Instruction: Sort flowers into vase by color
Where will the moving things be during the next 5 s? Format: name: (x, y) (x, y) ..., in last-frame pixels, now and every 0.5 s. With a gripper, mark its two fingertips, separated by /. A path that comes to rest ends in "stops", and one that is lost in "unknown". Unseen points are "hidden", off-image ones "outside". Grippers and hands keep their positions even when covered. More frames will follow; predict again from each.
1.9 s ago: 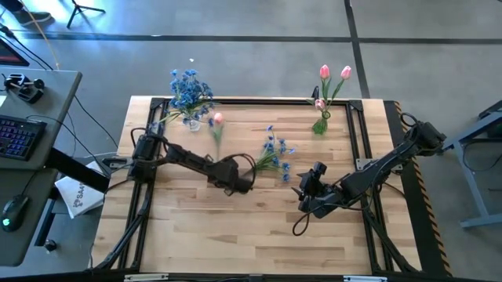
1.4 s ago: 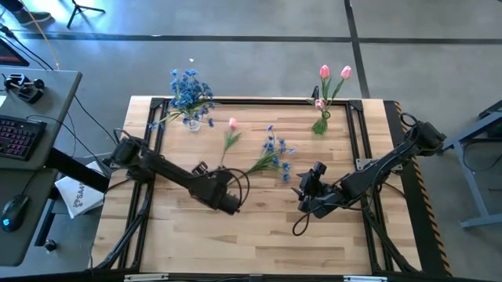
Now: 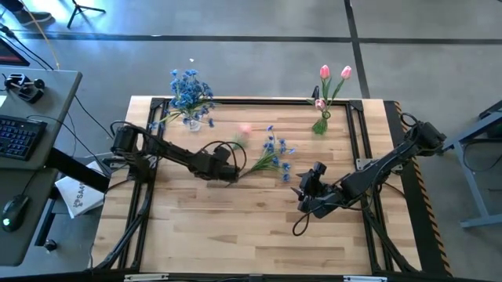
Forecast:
pink tulip: (238, 144) (249, 146) (285, 165) (291, 175) (291, 176) (307, 163) (331, 142) (352, 111) (350, 99) (342, 95) (338, 93)
robot's left gripper: (220, 164)/(221, 165) (228, 164)/(228, 164) (256, 176)/(256, 176) (264, 183)/(264, 183) (264, 183)/(264, 183) (258, 181)/(259, 186) (253, 177)/(255, 183) stops
robot's right gripper: (291, 187)/(296, 175) (287, 193)/(291, 180) (277, 186)/(280, 174) (277, 190)/(277, 176) (278, 185)/(278, 178) (279, 177)/(279, 177) (317, 142)/(317, 142) (349, 111)/(349, 111) (349, 99)/(349, 99) (337, 97)/(337, 97) (338, 98)/(338, 98)

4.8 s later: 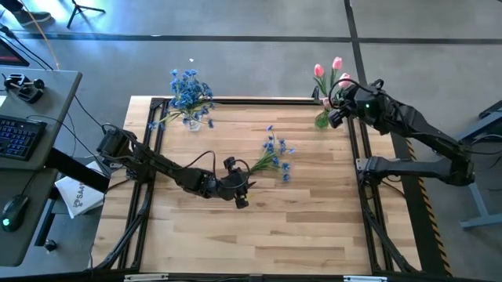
pink tulip: (337, 94) (338, 91) (330, 96) (329, 99) stops
robot's right gripper: (336, 98)/(336, 98) (341, 95)/(341, 95) (336, 97)/(345, 92) (337, 100)/(342, 97) (344, 99)/(347, 97) (333, 95)/(340, 89) (326, 95)/(329, 93) (329, 97)/(329, 97) (337, 94)/(346, 87) (342, 113)/(348, 105) (318, 148)/(318, 139)

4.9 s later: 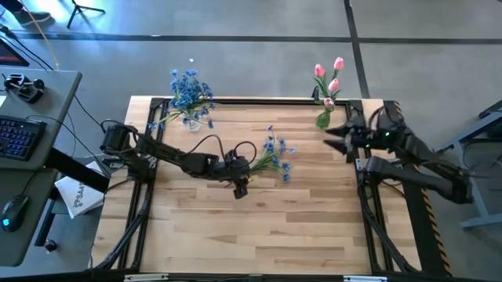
blue flower sprig: (268, 160) (269, 160) (268, 166) (276, 153) (278, 171) (276, 176) (274, 176) (271, 174) (264, 172) (233, 165) (231, 170)
robot's left gripper: (250, 170)/(253, 179) (250, 171)/(252, 179) (247, 172)/(247, 173) (254, 165)/(254, 165) (256, 178)/(256, 178) (256, 179)/(256, 180) (256, 174)/(256, 183) (265, 175)/(266, 183) (262, 185)/(262, 185) (246, 174)/(246, 174) (253, 182)/(253, 182)
robot's right gripper: (324, 140)/(326, 131) (308, 161)/(309, 152) (297, 188)/(298, 177) (281, 199)/(281, 188) (262, 190)/(262, 177) (254, 183)/(255, 179) (259, 179)/(259, 179) (257, 178)/(257, 178) (262, 183)/(262, 173) (271, 185)/(272, 174) (253, 192)/(253, 182)

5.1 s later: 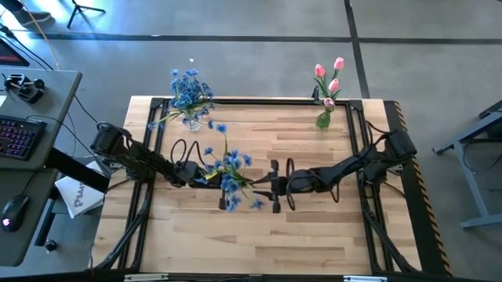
blue flower sprig: (232, 172) (231, 173) (230, 175) (228, 175) (208, 160) (183, 142) (164, 126) (167, 124) (171, 121) (174, 115) (177, 110)
clear vase with blue flowers: (190, 103) (190, 103) (190, 103) (190, 103) (190, 103) (190, 103) (190, 103) (190, 103) (192, 101) (196, 99) (200, 101)
robot's left gripper: (253, 182)/(253, 182) (253, 178)/(253, 184) (249, 175)/(249, 184) (250, 178)/(250, 184) (237, 173)/(238, 174) (210, 147)/(210, 147) (177, 119)/(177, 119) (176, 118)/(176, 118) (180, 119)/(180, 119) (186, 118)/(186, 118) (185, 114)/(185, 114)
robot's right gripper: (252, 191)/(252, 183) (255, 187)/(255, 187) (256, 185)/(256, 185) (257, 184)/(257, 184) (258, 181)/(259, 177) stops

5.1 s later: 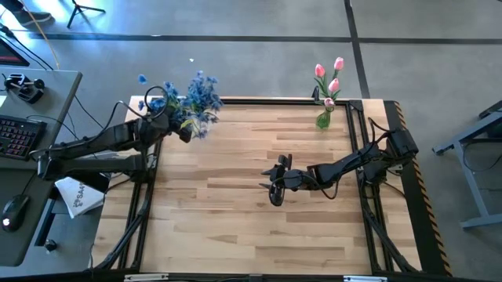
blue flower sprig: (177, 109) (179, 107) (181, 105) (184, 104) (189, 104) (196, 106) (196, 106) (195, 107) (195, 107) (198, 105) (201, 102)
clear vase with blue flowers: (201, 102) (201, 101) (201, 101) (203, 99) (206, 97) (207, 95) stops
robot's left gripper: (185, 114)/(185, 114) (187, 116)/(187, 116) (186, 115)/(186, 115) (188, 111)/(188, 112) (190, 113)/(191, 113) (189, 111)/(193, 113) (188, 116)/(193, 120) (184, 119)/(189, 124) (179, 106)/(185, 111) (194, 105)/(196, 106) (199, 108)/(199, 108)

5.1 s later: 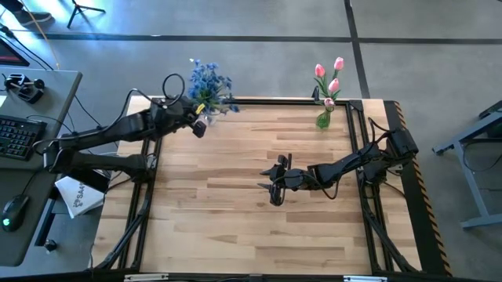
robot's left gripper: (200, 108)/(200, 108) (200, 108)/(200, 108) (197, 112)/(201, 116) (193, 101)/(198, 105) (199, 107)/(201, 108) (191, 123)/(192, 124) (188, 161)/(190, 162) (198, 146)/(202, 149) (197, 116)/(206, 124) (194, 108)/(203, 116) (204, 103)/(213, 111)

